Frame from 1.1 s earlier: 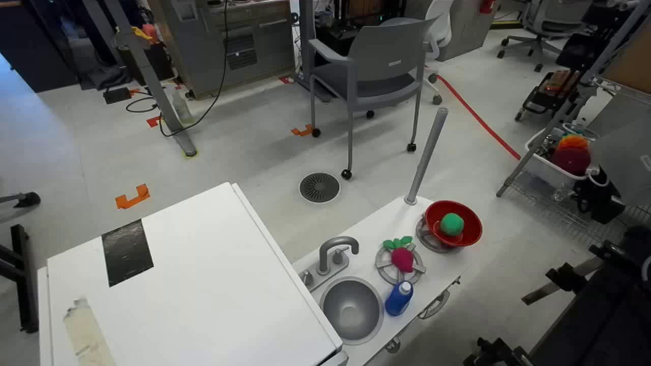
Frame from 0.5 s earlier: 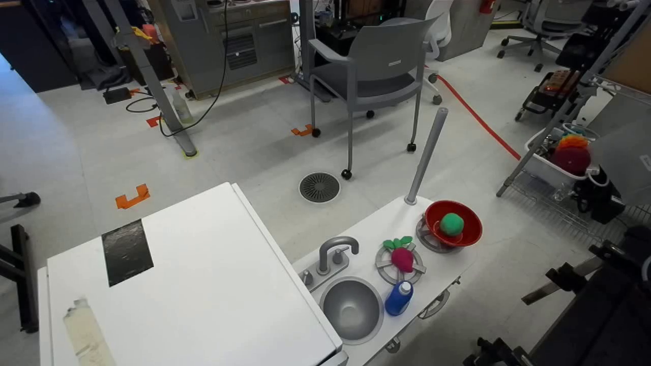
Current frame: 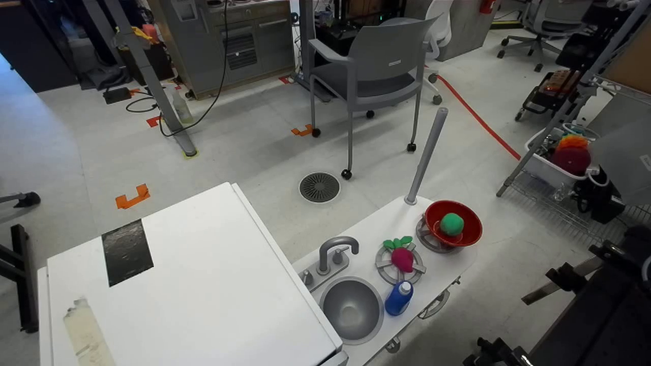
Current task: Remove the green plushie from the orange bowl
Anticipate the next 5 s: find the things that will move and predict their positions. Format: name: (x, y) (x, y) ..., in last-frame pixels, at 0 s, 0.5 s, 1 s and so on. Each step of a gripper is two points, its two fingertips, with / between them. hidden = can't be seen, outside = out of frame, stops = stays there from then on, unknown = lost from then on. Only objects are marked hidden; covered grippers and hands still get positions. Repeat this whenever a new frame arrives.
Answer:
green plushie: (452, 224) (452, 224) (452, 224) (452, 224) (452, 224) (454, 224) (457, 225) (455, 229) (451, 237) (462, 235) (455, 260)
gripper: outside (599, 152)/(541, 169) (518, 181)/(474, 191) (500, 197)/(462, 204) (493, 207)/(458, 211) (478, 217)/(446, 219) (471, 225)/(446, 226) (462, 230)/(454, 230) (453, 238)/(449, 239) (468, 235)/(464, 236) (463, 257)/(458, 258)

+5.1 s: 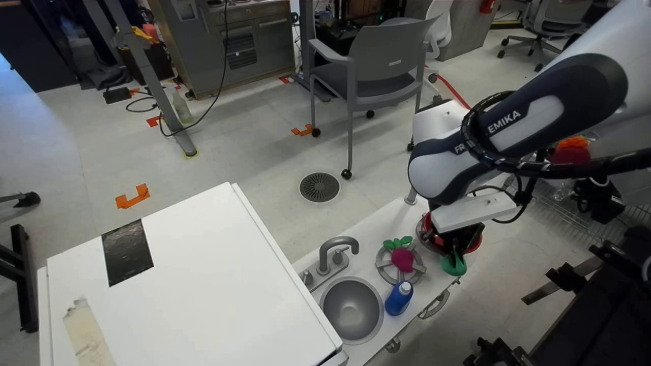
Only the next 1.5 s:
green plushie: (454, 264) (446, 286) (442, 281) (439, 276)
gripper: (460, 262)/(455, 264) (453, 285)/(448, 286) (444, 282)/(440, 283) (449, 272)/(442, 274)

